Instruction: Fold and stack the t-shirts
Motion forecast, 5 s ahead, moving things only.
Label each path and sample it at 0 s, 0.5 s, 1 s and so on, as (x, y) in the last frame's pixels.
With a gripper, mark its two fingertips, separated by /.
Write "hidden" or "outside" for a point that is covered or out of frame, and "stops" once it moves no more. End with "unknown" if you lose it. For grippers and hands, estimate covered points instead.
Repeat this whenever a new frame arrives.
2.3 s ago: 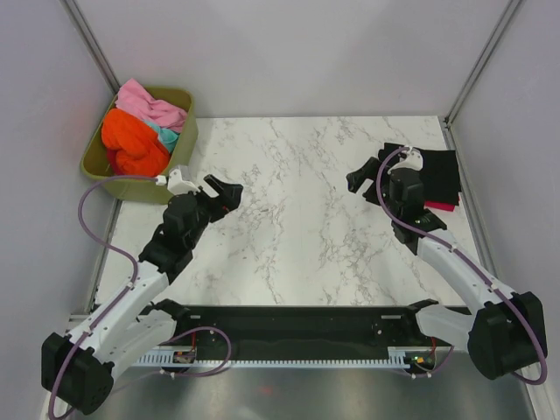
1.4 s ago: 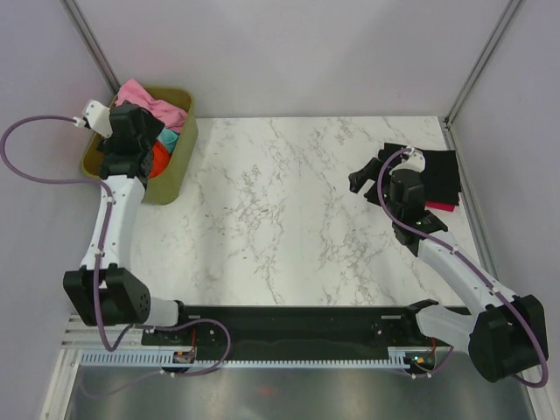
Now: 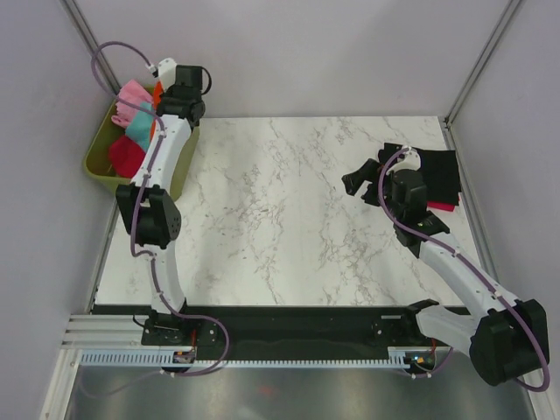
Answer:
orange t-shirt: (168, 112) (186, 75) (256, 130) (305, 174) (305, 174) (306, 175) (303, 189) (299, 206) (302, 200) (303, 202) (303, 209)
robot's left gripper: (179, 111)/(180, 111) (171, 40)/(171, 40) (256, 157)/(285, 147) (265, 186)/(288, 180) (298, 179)/(321, 180) (306, 186)/(306, 186) (293, 179)/(293, 179) (267, 191)/(267, 191) (253, 191)/(253, 191) (229, 196)/(239, 188) (243, 185)/(262, 176)
robot's right gripper: (344, 177)/(368, 185) (350, 176)/(374, 185) (349, 177)/(374, 184) (336, 194)/(355, 199) (352, 180)/(372, 187) (358, 178)/(379, 187) (336, 192)/(351, 196) (317, 203)/(334, 205) (339, 198)/(339, 198) (364, 186)/(375, 191) (337, 192)/(351, 195)

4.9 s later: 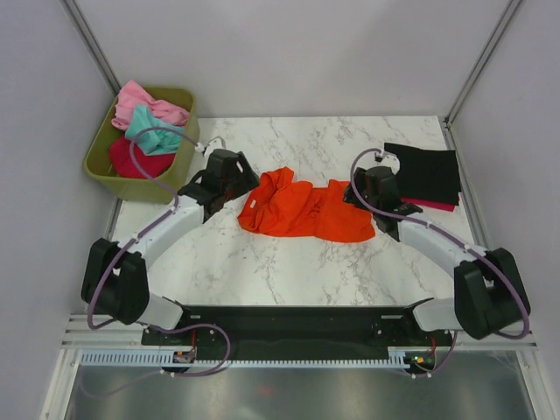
robot's left gripper: (238, 188)/(257, 178) (259, 197)/(277, 191) (275, 195)/(287, 192) (258, 191)/(258, 191) (224, 181)/(224, 181) (227, 181)/(227, 181) (230, 183)/(230, 183) (231, 183)/(231, 183) stops
robot's right gripper: (345, 191)/(360, 195) (314, 208)/(329, 208) (323, 210)/(323, 210) (356, 192)/(356, 192) (394, 195)/(396, 197) (354, 190)/(368, 196) (304, 197)/(322, 195) (315, 195)/(315, 195) (355, 137)/(376, 143) (323, 187)/(341, 186) (331, 220)/(347, 218)

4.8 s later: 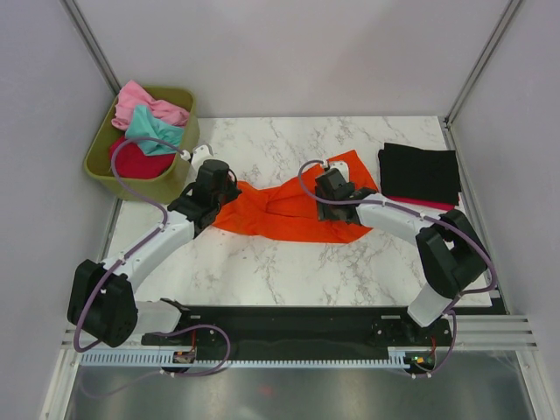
orange t-shirt: (309, 203) (309, 203) (305, 200) (304, 201) (306, 207) (307, 208) (307, 208) (306, 208) (306, 208) (306, 212) (306, 216)
robot's left gripper: (234, 184)/(234, 184) (234, 184)/(234, 184) (222, 189)/(222, 189) (230, 185)/(230, 185) (214, 202)/(239, 188) (221, 206)/(241, 195) (233, 205)/(233, 205) (225, 199)/(225, 199) (213, 195)/(213, 195) (221, 190)/(221, 190) (242, 143)/(242, 143)
robot's right gripper: (325, 213)/(344, 211) (351, 215)/(351, 215) (388, 210)/(388, 210) (379, 210)/(379, 210) (392, 209)/(402, 217) (320, 216)/(337, 215) (277, 209)/(293, 203) (283, 210)/(283, 210) (296, 216)/(296, 216) (295, 288)/(295, 288) (292, 317)/(296, 309)

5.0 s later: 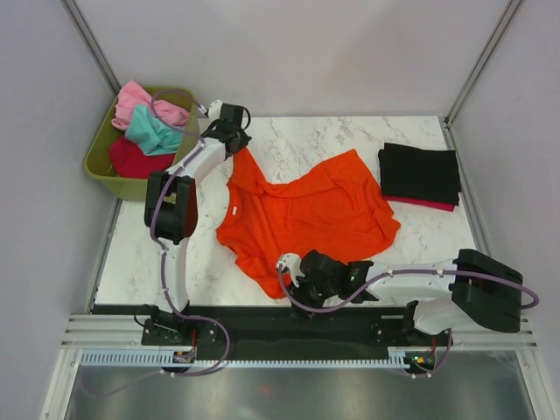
orange t-shirt: (306, 216) (303, 213) (303, 213) (303, 211) (304, 207) stops
robot's left gripper: (242, 143)/(242, 143) (229, 160)/(249, 147) (217, 215)/(235, 201) (227, 222)/(241, 213) (234, 223)/(242, 218) (228, 221)/(228, 221) (226, 218)/(226, 218) (217, 219)/(230, 210) (234, 227)/(242, 221) (236, 223)/(244, 218) (235, 228)/(243, 223)
robot's right gripper: (292, 317)/(296, 309) (280, 268)/(291, 257) (257, 231)/(274, 224) (267, 202)/(268, 201) (266, 212)/(281, 207) (248, 257)/(259, 245) (263, 249)/(264, 247) (261, 243)/(261, 243) (271, 237)/(271, 237) stops

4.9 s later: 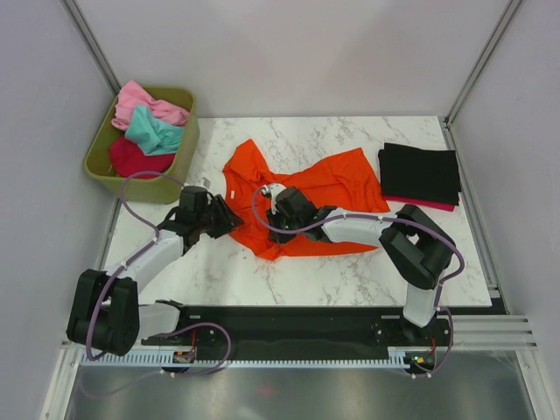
orange t-shirt: (304, 204) (304, 204) (304, 204) (304, 205) (304, 200) (301, 203) (300, 199) (298, 193) (299, 184) (282, 210) (292, 227)
robot's left gripper: (235, 227)/(243, 222) (239, 234)/(246, 230) (241, 236)/(247, 233) (244, 234)/(244, 234) (226, 221)/(226, 221) (211, 234)/(211, 234) (204, 236)/(204, 236) (205, 237)/(205, 237) (184, 165)/(184, 165) (63, 145)/(63, 145) (213, 90)/(213, 90)
robot's right gripper: (270, 237)/(270, 237) (270, 237)/(270, 237) (269, 237)/(270, 237) (267, 239)/(271, 237) (288, 218)/(305, 212) (371, 217)/(388, 224) (380, 226)/(392, 234) (387, 231)/(387, 231) (422, 172)/(422, 172) (514, 148)/(514, 148) (406, 107)/(406, 107)

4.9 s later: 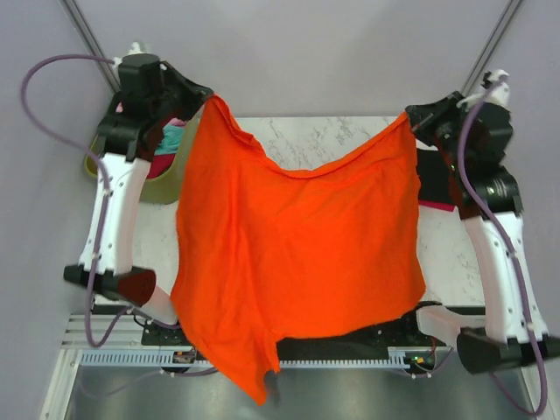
orange t-shirt: (293, 245) (283, 84) (282, 132) (287, 167) (292, 184) (283, 212) (265, 253) (276, 174) (289, 97) (295, 137) (299, 170)
robot's left gripper: (209, 90)/(209, 90) outside (230, 120)/(230, 120) (216, 176)/(216, 176) (194, 198)/(194, 198) (164, 160)/(164, 160) (5, 163)/(5, 163) (178, 66)/(178, 66) outside (216, 138)/(216, 138) (207, 189)/(207, 189)
robot's right gripper: (411, 107)/(411, 107) (408, 34)/(408, 34) (357, 144)/(357, 144) (370, 195)/(370, 195) (396, 207)/(396, 207) (437, 156)/(437, 156) outside (424, 89)/(424, 89) (432, 50)/(432, 50) (388, 161)/(388, 161) (390, 206)/(390, 206)

